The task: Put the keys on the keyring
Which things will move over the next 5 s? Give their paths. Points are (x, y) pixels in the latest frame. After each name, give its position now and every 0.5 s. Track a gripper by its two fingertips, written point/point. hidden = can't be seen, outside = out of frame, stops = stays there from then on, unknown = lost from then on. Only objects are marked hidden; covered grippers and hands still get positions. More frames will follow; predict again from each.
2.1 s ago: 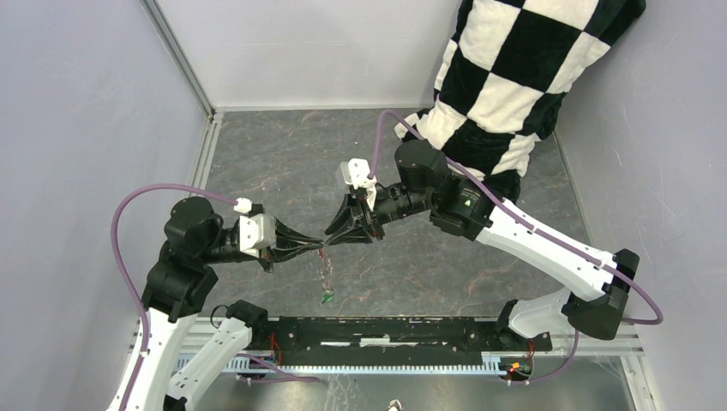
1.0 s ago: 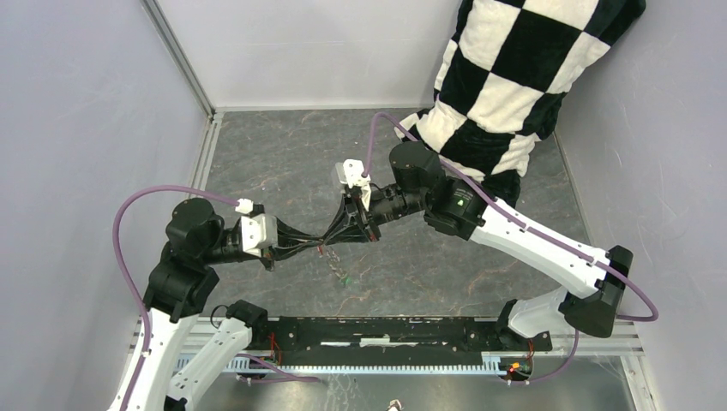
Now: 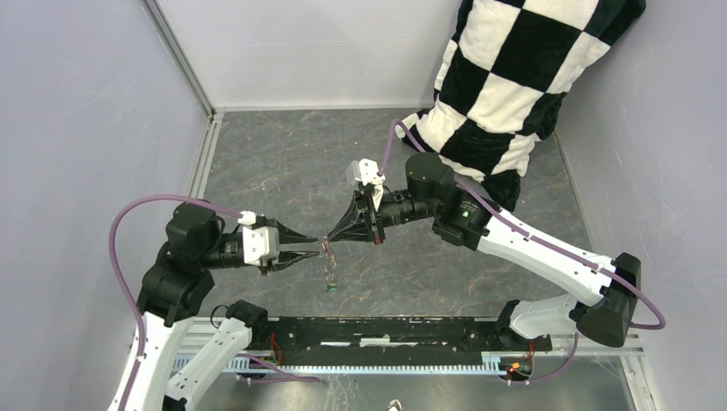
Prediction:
key with green tag: (331, 287) (348, 286) (348, 287) (337, 289) (330, 286) (328, 283) (341, 281) (342, 280) (338, 280) (334, 280) (331, 290)
robot's left gripper: (319, 240)/(320, 251) (318, 236)/(319, 246) (320, 241)/(320, 245) (319, 245)/(319, 245) (319, 248)/(319, 248) (319, 257)/(319, 257) (306, 229)/(312, 252) (321, 231)/(324, 244) (323, 245)/(323, 245) stops
robot's right gripper: (329, 236)/(329, 236) (329, 239)/(329, 239) (328, 239)/(328, 239) (326, 238)/(326, 238) (323, 240)/(323, 240) (323, 237)/(323, 237) (327, 240)/(327, 240) (327, 244)/(327, 244) (327, 242)/(327, 242) (322, 228)/(322, 216) (327, 236)/(327, 229)

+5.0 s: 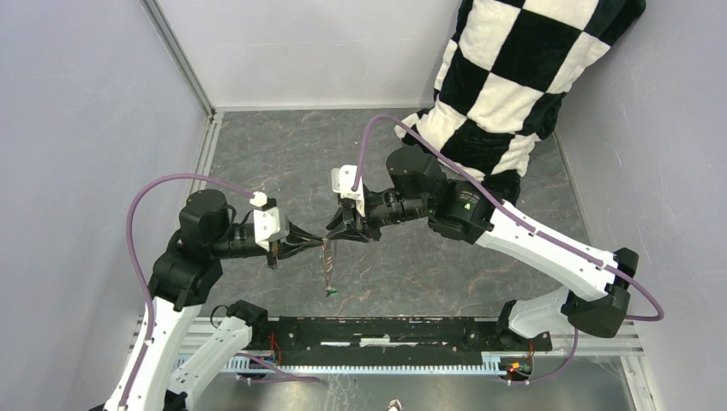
key with green tag: (331, 291) (333, 273) (338, 284) (333, 282) (334, 289) (337, 287) (344, 266) (329, 288) (333, 292) (343, 275) (341, 298)

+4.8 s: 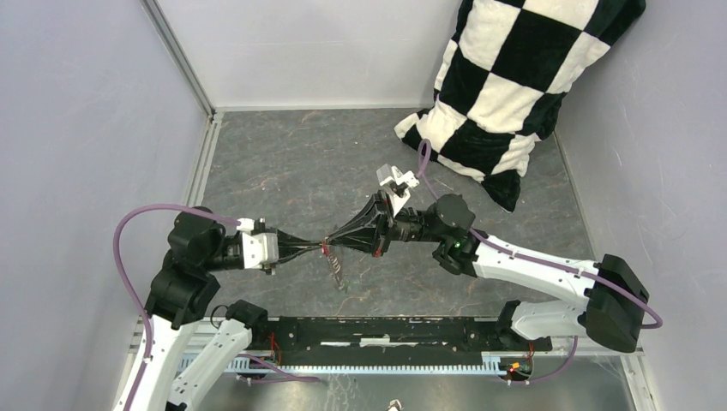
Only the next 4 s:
metal keyring plate with rings: (335, 260) (329, 272) (340, 257) (352, 239) (343, 220) stops
key with green tag: (342, 286) (337, 325) (342, 300) (337, 276) (320, 227) stops
key with red tag: (325, 249) (364, 260) (372, 252) (380, 241) (361, 225) (377, 244) stops
robot's left gripper: (322, 244)/(322, 244) (320, 249)/(320, 249) (319, 252)/(319, 264) (308, 195)/(325, 230) (265, 181)/(296, 194) (256, 194)/(285, 200) (260, 199)/(288, 202) (259, 203)/(286, 204) (256, 191)/(284, 191)
robot's right gripper: (326, 239)/(326, 239) (316, 240)/(316, 240) (328, 231)/(328, 231) (349, 214)/(349, 214) (357, 214)/(358, 213) (403, 202)/(430, 188) (493, 207)/(527, 210) (499, 210)/(532, 215) (497, 203)/(530, 207)

